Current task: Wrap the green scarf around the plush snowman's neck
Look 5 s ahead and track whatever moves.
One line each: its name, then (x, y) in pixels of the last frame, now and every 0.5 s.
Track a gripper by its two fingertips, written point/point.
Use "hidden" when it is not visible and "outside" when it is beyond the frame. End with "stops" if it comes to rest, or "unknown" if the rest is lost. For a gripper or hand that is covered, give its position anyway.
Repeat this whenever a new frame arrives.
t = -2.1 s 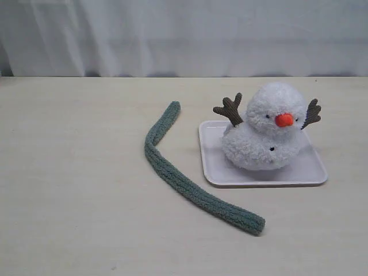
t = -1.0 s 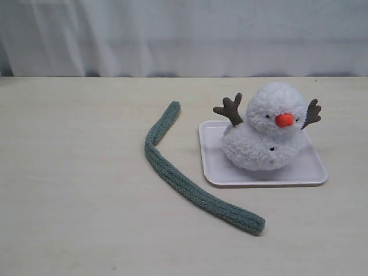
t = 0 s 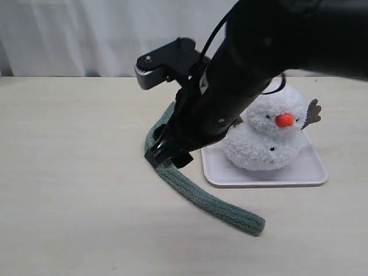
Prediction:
green scarf: (185, 181) (185, 181) (185, 181) (185, 181) (185, 181) (192, 145) (260, 78) (305, 95) (259, 126) (275, 124) (271, 127)
robot's right gripper: (164, 159)/(196, 134) (139, 173)/(167, 152) (150, 181)/(175, 161) (156, 189)/(178, 168) (171, 179)/(173, 177) (175, 130)/(177, 128) (261, 41)/(264, 38) (336, 44)/(340, 41) (277, 85)/(279, 82) (279, 77)/(281, 74) (264, 80)/(265, 77)

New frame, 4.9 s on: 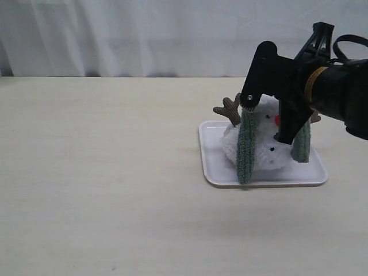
green scarf: (271, 128) (271, 126) (272, 121) (271, 117) stops
robot's right gripper: (274, 82)/(275, 79) (278, 73)/(278, 71) (302, 67)/(303, 64) (276, 81)/(288, 67) (293, 84)/(312, 74) (294, 89)/(314, 82) (298, 58)/(313, 54) (264, 73)/(288, 64) (287, 50)/(299, 47) (283, 79)/(285, 79) (271, 80)/(273, 80)

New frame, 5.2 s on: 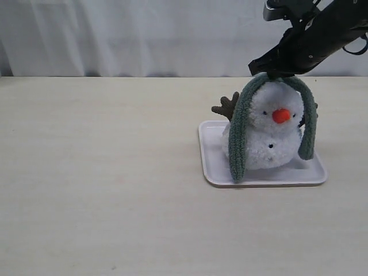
green scarf: (269, 118) (270, 121) (271, 124) (270, 123) (270, 123) (270, 123) (270, 123) (270, 123) (270, 126) (269, 129) (269, 129)
robot's right gripper: (269, 74)/(271, 74) (264, 84)/(265, 83) (265, 82)/(267, 81) (286, 69)/(307, 64) (331, 94)/(335, 94) (316, 92)/(318, 92) (299, 104)/(301, 104) (308, 88)/(310, 88) (299, 113)/(300, 113) (298, 120)/(300, 120) (296, 79)/(310, 80)

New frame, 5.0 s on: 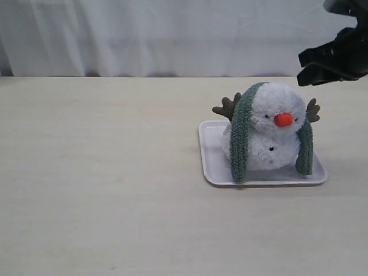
green scarf: (269, 129) (269, 129) (269, 129) (269, 129) (269, 129) (269, 129) (273, 126) (273, 125) (273, 128) (275, 133) (274, 134)
robot's right gripper: (296, 79)/(310, 80) (249, 85)/(273, 76) (226, 143)/(251, 136) (219, 147)/(252, 145) (216, 138)/(248, 133) (224, 144)/(253, 138) (248, 130)/(251, 130) (256, 127)/(258, 126) (247, 136)/(249, 135) (246, 155)/(248, 154) (262, 161)/(265, 159)

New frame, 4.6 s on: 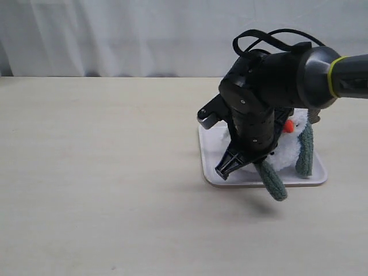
robot's right gripper: (254, 160)/(255, 158) (260, 164)/(265, 158) (258, 164)/(280, 145) (242, 79)/(244, 78) (248, 87)/(251, 86) (246, 110)/(248, 109) (241, 91)/(243, 90) (240, 112)/(242, 112) (240, 76)/(242, 76) (265, 68)/(267, 68) (255, 88)/(257, 87)

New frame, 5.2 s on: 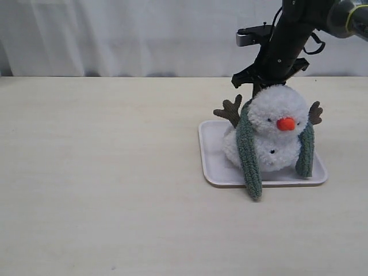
green scarf: (271, 140) (271, 139) (271, 139) (276, 145) (277, 147) (277, 146) (276, 145) (276, 145) (278, 148) (280, 153) (274, 159)
white plush snowman: (268, 132) (267, 131) (268, 132) (273, 138) (274, 139) (273, 137) (273, 136) (273, 136) (273, 138) (275, 141) (275, 144)
white rectangular tray: (262, 154) (262, 154) (262, 154) (264, 157) (265, 158) (265, 158) (266, 158) (266, 158) (266, 159) (267, 161) (268, 164)
robot's right gripper: (254, 98)/(256, 98) (258, 70)/(259, 69) (265, 85)/(267, 84) (260, 101)/(262, 100) (261, 100)/(262, 100) (288, 66)/(302, 62) (309, 147)/(337, 142) (300, 158)/(326, 152) (312, 174)/(314, 174) (320, 186)/(322, 186) (296, 193)/(298, 193)

